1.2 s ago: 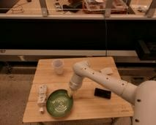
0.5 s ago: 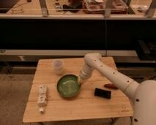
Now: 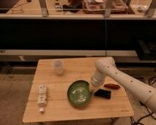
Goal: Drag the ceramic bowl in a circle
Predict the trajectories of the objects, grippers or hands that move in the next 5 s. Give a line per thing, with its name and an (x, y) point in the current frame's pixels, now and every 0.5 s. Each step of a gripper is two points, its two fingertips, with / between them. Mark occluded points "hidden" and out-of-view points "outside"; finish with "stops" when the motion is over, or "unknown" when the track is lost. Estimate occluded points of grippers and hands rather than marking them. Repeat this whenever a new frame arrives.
green ceramic bowl: (79, 93) (70, 101) (61, 106) (60, 94) (71, 87) (78, 97) (71, 107) (60, 106) (58, 95) (64, 89) (73, 88)
robot's right gripper: (91, 91)/(91, 91) (88, 100)/(87, 101) (71, 99)/(70, 99) (70, 87)/(69, 87) (82, 82)/(81, 82) (93, 94)/(92, 94) (82, 99)/(81, 99) (69, 99)/(68, 99) (67, 88)/(67, 89) (75, 84)/(75, 84) (86, 85)/(85, 84)

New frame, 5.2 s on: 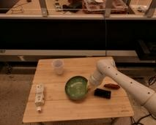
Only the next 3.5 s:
green ceramic bowl: (77, 88) (69, 91) (62, 95) (58, 90) (69, 82) (78, 88) (78, 101) (65, 104)
robot's right gripper: (88, 89)/(87, 89) (87, 98)/(86, 98) (75, 101)/(74, 101) (70, 87)/(69, 87) (80, 82)/(79, 82) (90, 87)/(89, 86) (90, 98)/(89, 98) (77, 99)/(77, 99)

